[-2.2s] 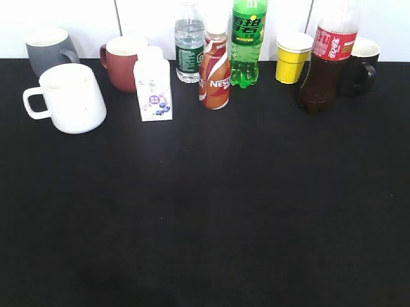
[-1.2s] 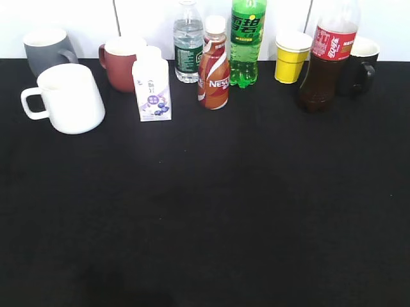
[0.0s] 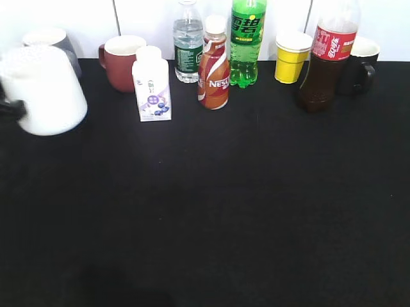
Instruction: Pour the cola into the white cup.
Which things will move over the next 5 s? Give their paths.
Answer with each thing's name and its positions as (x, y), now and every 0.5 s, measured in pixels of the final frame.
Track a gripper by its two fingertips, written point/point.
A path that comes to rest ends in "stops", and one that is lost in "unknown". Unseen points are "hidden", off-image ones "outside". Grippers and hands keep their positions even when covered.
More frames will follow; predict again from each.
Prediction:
white mug: (42, 90) (82, 111) (85, 113) (85, 117) (85, 117) (85, 117) (88, 128) (95, 150) stops
cola bottle with red label: (329, 55) (329, 55) (329, 55) (329, 55) (329, 50) (327, 44) (268, 29) (189, 56) (185, 66) stops
robot's left gripper: (4, 78)/(6, 78) (56, 78)/(59, 79) (59, 79)/(61, 80) (59, 83)/(62, 84) (59, 83)/(62, 84) (60, 82)/(62, 83) (72, 93)/(74, 94) (77, 106)/(79, 107) stops
robot's right gripper: outside outside outside (317, 72)/(356, 71) (300, 65)/(330, 64) (304, 57)/(324, 55) (196, 52)/(217, 34) (204, 63)/(213, 33) (206, 52)/(210, 23) (208, 47)/(209, 18) (208, 46)/(209, 17)

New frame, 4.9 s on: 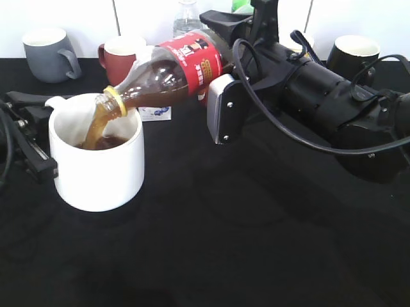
white mug: (95, 151) (96, 150) (95, 145) (87, 127) (65, 94) (82, 90) stops
cola bottle with red label: (184, 65) (185, 62) (196, 51) (227, 34) (274, 34) (300, 30) (359, 29) (359, 38) (342, 50) (332, 57) (332, 57)
robot's left gripper: (78, 105)/(80, 107) (79, 105)/(81, 107) (80, 98)/(82, 100) (56, 83)/(58, 84) (37, 80)/(39, 80) (42, 89)/(57, 91) (28, 94)/(46, 97) (9, 76)/(29, 81) (9, 77)/(29, 81) outside/(17, 89) outside
robot's right gripper: (208, 46)/(209, 17) (208, 44)/(210, 15) (207, 57)/(211, 27) (197, 54)/(219, 39) (241, 54)/(267, 42) (253, 46)/(279, 38) (359, 34)/(386, 34) (308, 70)/(328, 69) (306, 69)/(333, 67) (328, 80)/(363, 78) outside

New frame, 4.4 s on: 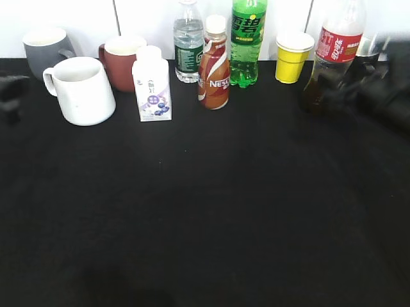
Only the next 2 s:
robot's left gripper: (3, 81)/(23, 85) outside outside stops
robot's right gripper: (324, 81)/(358, 78) (408, 178)/outside outside stops

